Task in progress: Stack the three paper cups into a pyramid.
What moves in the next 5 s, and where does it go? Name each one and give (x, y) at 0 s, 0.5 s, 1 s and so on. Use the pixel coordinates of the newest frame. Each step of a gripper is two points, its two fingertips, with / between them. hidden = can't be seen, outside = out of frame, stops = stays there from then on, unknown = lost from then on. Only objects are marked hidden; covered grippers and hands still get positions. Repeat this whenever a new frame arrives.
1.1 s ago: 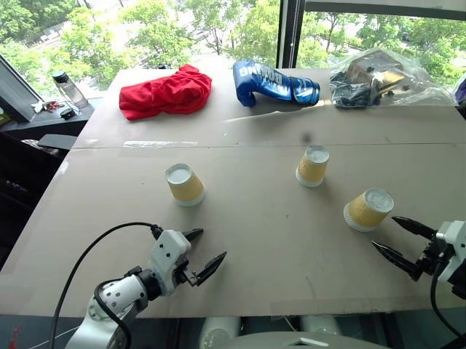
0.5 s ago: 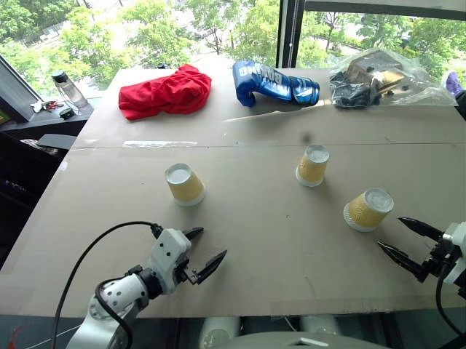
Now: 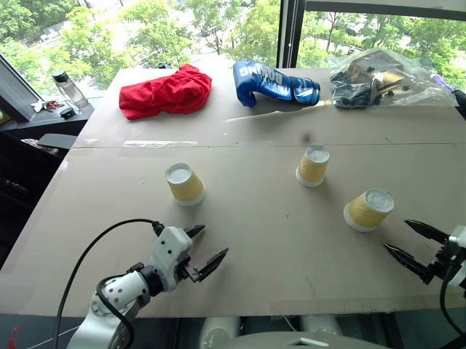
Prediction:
yellow paper cup: (312, 166) (312, 166) (312, 166) (312, 166) (299, 169) (283, 172) (267, 176) stops
yellow paper cup: (368, 210) (363, 202) (374, 213) (374, 213) (374, 213) (374, 213) (374, 213) (374, 213) (374, 213) (362, 204) (321, 179)
left gripper: (205, 225)/(229, 248) (210, 196)/(226, 227) (208, 176)/(222, 212) (199, 164)/(214, 199) (195, 165)/(211, 200) (190, 167)/(207, 202) (185, 169)/(202, 203) (236, 169)/(244, 208) (241, 172)/(245, 212) (239, 173)/(243, 211) (221, 174)/(231, 208)
right gripper: (404, 220)/(383, 244) (411, 167)/(386, 190) (351, 137)/(329, 160) (321, 143)/(301, 167) (306, 144)/(288, 168) (290, 143)/(274, 170) (275, 143)/(261, 172) (382, 156)/(355, 180) (398, 193)/(367, 211) (380, 193)/(362, 203) (336, 169)/(321, 179)

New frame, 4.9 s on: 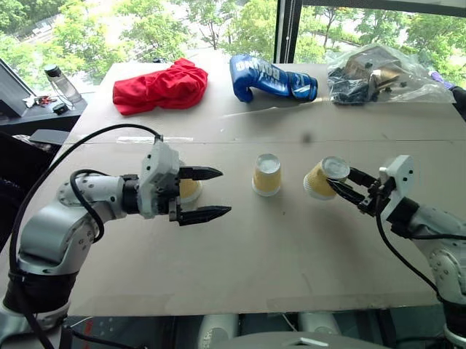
yellow paper cup: (325, 178) (301, 181) stops
yellow paper cup: (183, 183) (183, 183) (183, 183) (183, 183) (183, 183) (183, 183) (183, 183) (178, 173) (256, 126) (268, 136) (281, 146)
left gripper: (223, 174)/(232, 208) (213, 175)/(226, 210) (213, 173)/(227, 208) (208, 172)/(227, 204) (181, 172)/(214, 188) (156, 178)/(193, 182) (160, 171)/(194, 176) (159, 167)/(186, 167) (243, 108)/(265, 125) (259, 115)/(278, 139) (274, 123)/(291, 153)
right gripper: (342, 169)/(326, 179) (313, 169)/(300, 182) (309, 163)/(292, 182) (316, 160)/(298, 185) (346, 177)/(333, 207) (351, 190)/(345, 229) (356, 186)/(349, 229) (356, 182)/(347, 225) (371, 172)/(357, 209) (371, 175)/(354, 210) (370, 179)/(351, 211)

